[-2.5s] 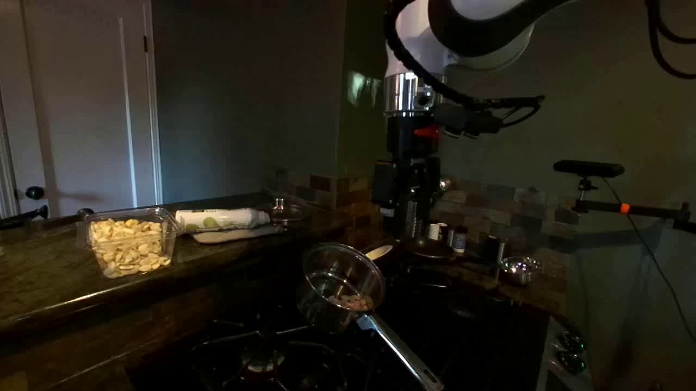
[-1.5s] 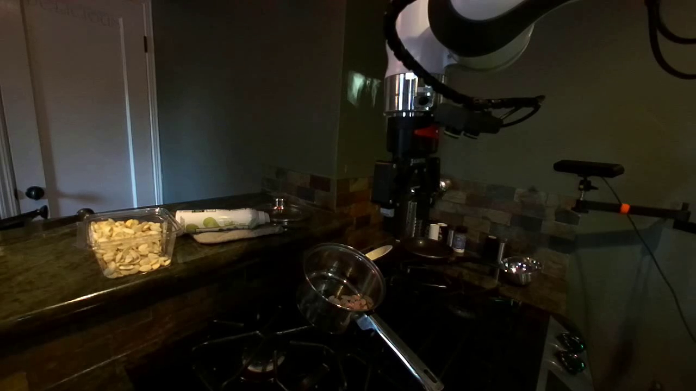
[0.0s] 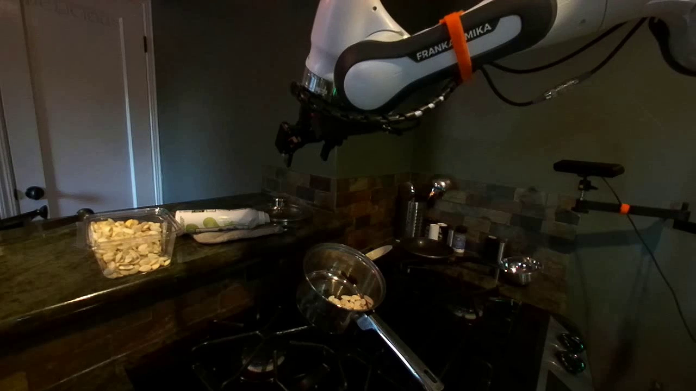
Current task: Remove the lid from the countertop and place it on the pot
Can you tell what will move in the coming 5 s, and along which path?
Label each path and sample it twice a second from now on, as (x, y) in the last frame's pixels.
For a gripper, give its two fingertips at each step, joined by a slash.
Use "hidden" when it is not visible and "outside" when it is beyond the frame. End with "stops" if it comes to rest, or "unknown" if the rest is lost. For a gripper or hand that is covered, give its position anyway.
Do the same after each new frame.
gripper: (322, 159)/(289, 165) (318, 160)/(285, 166) (287, 186)/(260, 195) (290, 184)/(264, 193) (299, 203)/(273, 209) (293, 194)/(265, 197) (288, 202)/(264, 206) (290, 193)/(282, 194) (290, 188)/(284, 189) (296, 189)/(278, 192) (305, 190)/(279, 194)

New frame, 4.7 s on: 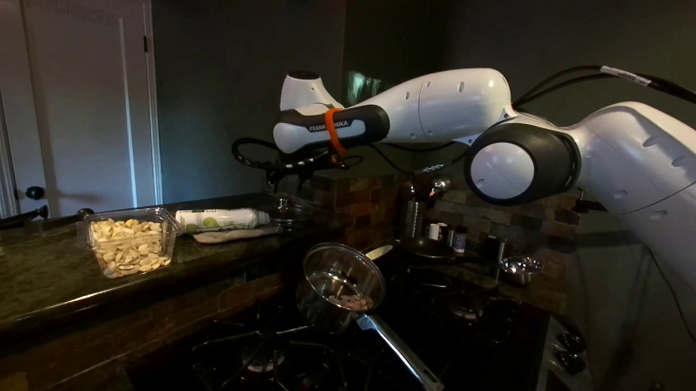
gripper: (299, 189)/(277, 192) (306, 192)/(280, 196) (296, 201)/(273, 205) (294, 205)/(277, 207) (285, 201)/(285, 201) (290, 193)/(281, 194) (289, 200)/(265, 200) (287, 197)/(259, 197) (292, 191)/(265, 193) stops

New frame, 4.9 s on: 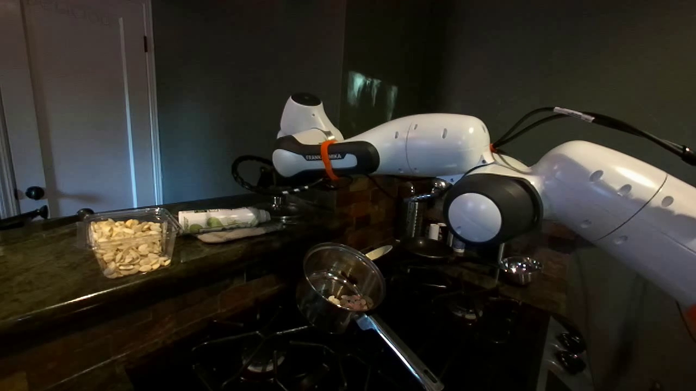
glass pot lid with metal knob: (277, 210) (277, 210) (277, 210) (278, 210) (278, 209) (279, 198) (278, 186) (285, 159) (283, 150) (283, 149) (285, 141)
gripper: (293, 192)/(266, 194) (296, 197)/(270, 200) (291, 201)/(266, 203) (290, 202)/(271, 203) (287, 200)/(273, 201) (289, 190)/(275, 190) (288, 177)/(274, 177) (296, 150)/(282, 150) (292, 142)/(277, 141) (292, 142)/(277, 141) (294, 133)/(280, 132)

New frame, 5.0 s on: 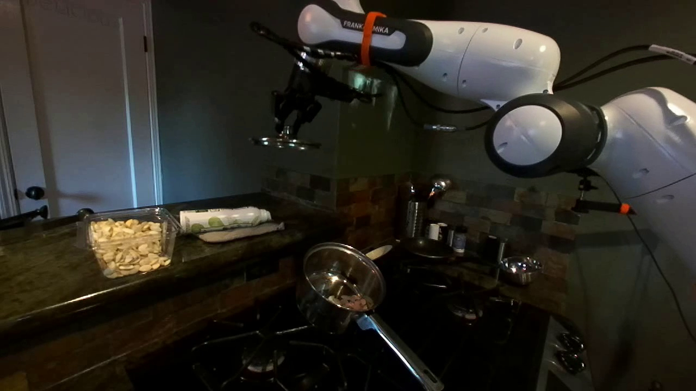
glass pot lid with metal knob: (285, 141) (316, 127) (356, 121) (396, 125) (420, 144) (425, 160) (432, 177) (453, 214) (441, 224) (433, 235) (430, 240)
gripper: (294, 133)/(280, 132) (323, 123)/(310, 119) (363, 115)/(351, 111) (408, 115)/(397, 115) (429, 137)/(416, 137) (433, 152)/(419, 151) (442, 170)/(428, 170) (463, 206)/(449, 206) (456, 211)/(442, 210) (437, 231)/(425, 230) (436, 226)/(423, 224)

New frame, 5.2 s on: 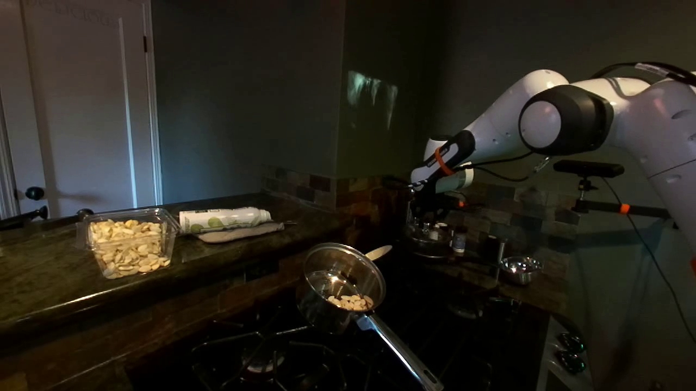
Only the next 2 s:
gripper: (434, 227)/(421, 226) (435, 233)/(423, 233) (435, 238)/(423, 237) (442, 223)/(420, 223) (452, 204)/(426, 205)

